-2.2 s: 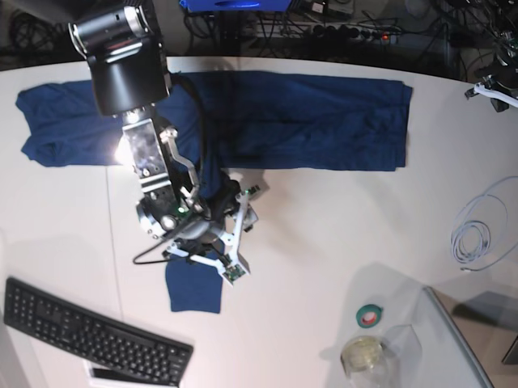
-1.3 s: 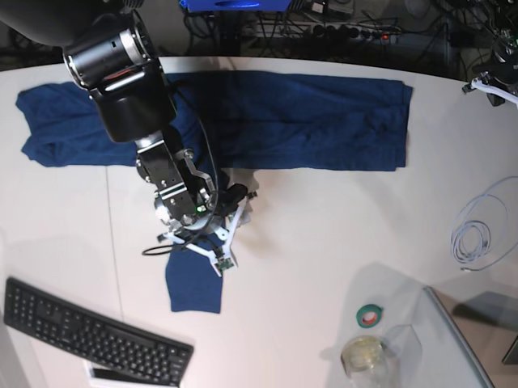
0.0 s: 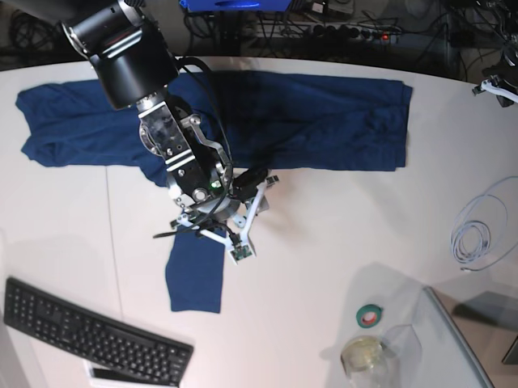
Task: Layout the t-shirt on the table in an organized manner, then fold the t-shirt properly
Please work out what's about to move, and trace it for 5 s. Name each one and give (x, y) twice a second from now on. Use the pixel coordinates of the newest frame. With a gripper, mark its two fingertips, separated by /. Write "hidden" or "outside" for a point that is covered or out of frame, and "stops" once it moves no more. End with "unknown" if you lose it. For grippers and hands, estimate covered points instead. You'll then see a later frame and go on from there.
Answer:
navy blue t-shirt: (215, 137) (216, 135) (218, 133) (219, 133) (219, 133) (219, 133) (218, 131) (217, 126) (214, 123) stops
robot's right gripper: (252, 218)/(227, 228) (234, 216)/(227, 219) (262, 208)/(261, 209) (335, 149)/(334, 149) (252, 229)/(225, 238) (223, 237)/(197, 242) (222, 226)/(222, 227) (290, 198)/(289, 198) (349, 131)/(348, 132) (382, 134)/(382, 135) (394, 124)/(393, 125)

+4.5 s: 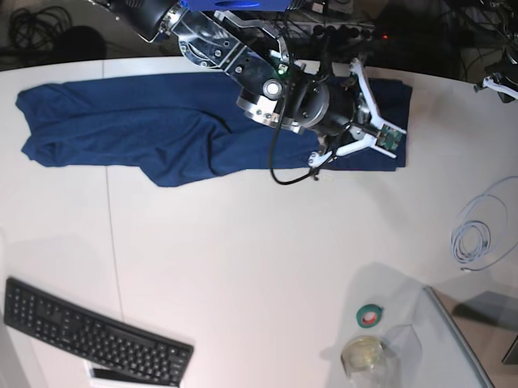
robot's left gripper: (504, 97)/(504, 97) (503, 97)/(503, 97) (502, 96)/(502, 96) (502, 96)/(502, 96) (501, 98)/(501, 98) (501, 103)/(501, 103) (501, 103)/(501, 103) (497, 99)/(497, 99) (468, 117)/(459, 118) (422, 123)/(385, 128) (393, 139)/(365, 142)
robot's right gripper: (382, 134)/(382, 135) (394, 124)/(393, 125) (388, 131)/(388, 132) (390, 159)/(372, 188) (190, 210)/(158, 216) (175, 185)/(148, 187) (158, 188)/(154, 188) (158, 151)/(155, 151) (160, 144)/(117, 151) (133, 141)/(90, 146) (135, 136)/(92, 142)

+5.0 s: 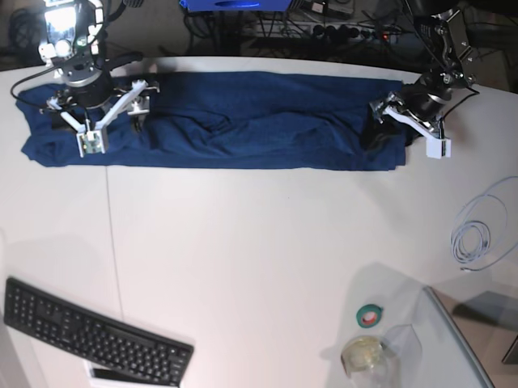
navy blue t-shirt: (215, 122) (256, 128) (283, 134) (266, 134) (248, 134) (241, 134) stops
robot's left gripper: (393, 139)/(365, 142) (425, 144)/(422, 145) (440, 151)/(436, 151) (371, 151)/(366, 150) (312, 158)/(307, 157) (298, 155)/(293, 154) (298, 150)/(293, 149) (271, 150)/(248, 142) (255, 155)/(231, 144) (431, 141)/(431, 141) (431, 119)/(430, 119)
robot's right gripper: (135, 136)/(92, 142) (134, 137)/(91, 142) (134, 136)/(91, 141) (126, 138)/(83, 142) (112, 136)/(70, 139) (112, 137)/(70, 139) (112, 137)/(70, 139) (113, 136)/(71, 139) (113, 134)/(71, 136) (119, 145)/(79, 142) (99, 151)/(77, 136)

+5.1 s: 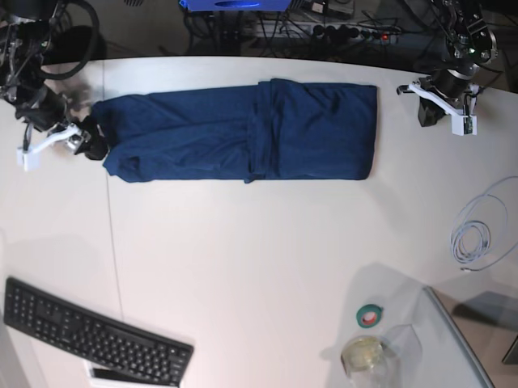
navy blue t-shirt: (241, 133) (241, 133) (241, 133) (242, 133) (244, 133) (246, 132) (247, 134) (252, 135) (249, 136) (239, 137) (239, 137)
robot's left gripper: (425, 122)/(425, 122) (404, 130)/(404, 130) (384, 139)/(384, 139) (374, 134)/(374, 134) (374, 134)/(374, 134) (366, 133)/(365, 133) (348, 133)/(348, 133) (346, 133)/(346, 133) (305, 134)/(305, 134) (296, 135)/(296, 135) (293, 135)/(293, 135)
robot's right gripper: (96, 157)/(75, 141) (122, 143)/(101, 134) (145, 143)/(124, 138) (145, 136)/(130, 133) (156, 135)/(143, 133) (153, 132)/(151, 132) (185, 146)/(182, 147) (229, 152)/(226, 153) (234, 155)/(230, 156) (233, 166)/(230, 167) (246, 154)/(243, 154)

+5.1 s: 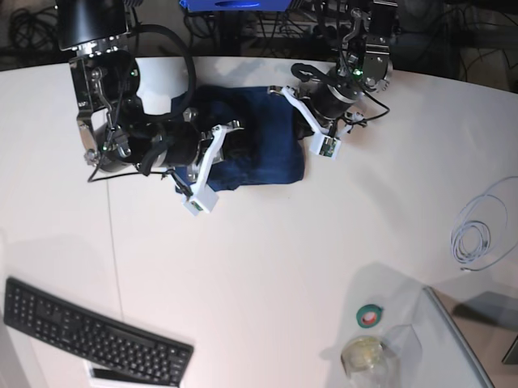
robot's left gripper: (291, 135)/(291, 135) (283, 140)/(282, 140) (285, 138)/(284, 138) (360, 147)/(359, 147) (418, 124)/(418, 124) (421, 107)/(421, 107) (437, 91)/(437, 91) (435, 92)/(435, 92) (435, 97)/(435, 97) stops
robot's right gripper: (246, 154)/(243, 154) (249, 147)/(246, 148) (263, 155)/(251, 157) (271, 157)/(245, 161) (298, 154)/(270, 160) (324, 164)/(293, 175) (274, 185)/(274, 185) (278, 149)/(277, 149) (276, 121)/(275, 122) (298, 148)/(296, 148) (289, 132)/(288, 133)

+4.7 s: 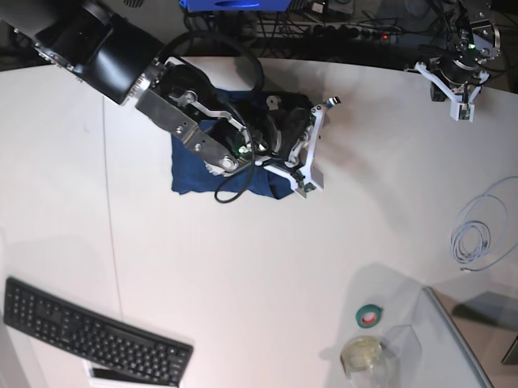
navy blue t-shirt: (240, 142) (240, 141) (239, 141) (239, 140) (242, 135) (243, 133) (243, 133) (239, 132) (241, 141) (243, 127) (230, 140)
robot's left gripper: (435, 97)/(435, 97) (435, 98)/(435, 98) (405, 121)/(405, 121) (408, 118)/(408, 118) (407, 117)/(407, 117) (402, 120)/(402, 120) (341, 173)/(297, 152) (296, 151)/(258, 134) (285, 154)/(282, 153) (277, 151)/(275, 148) (244, 180)/(243, 176)
robot's right gripper: (314, 135)/(312, 136) (276, 124)/(275, 125) (292, 122)/(290, 122) (239, 180)/(238, 181) (206, 178)/(205, 178) (226, 176)/(224, 176) (221, 178)/(220, 178) (191, 174)/(190, 174) (129, 188)/(128, 188) (117, 185)/(116, 185) (124, 176)/(122, 176)

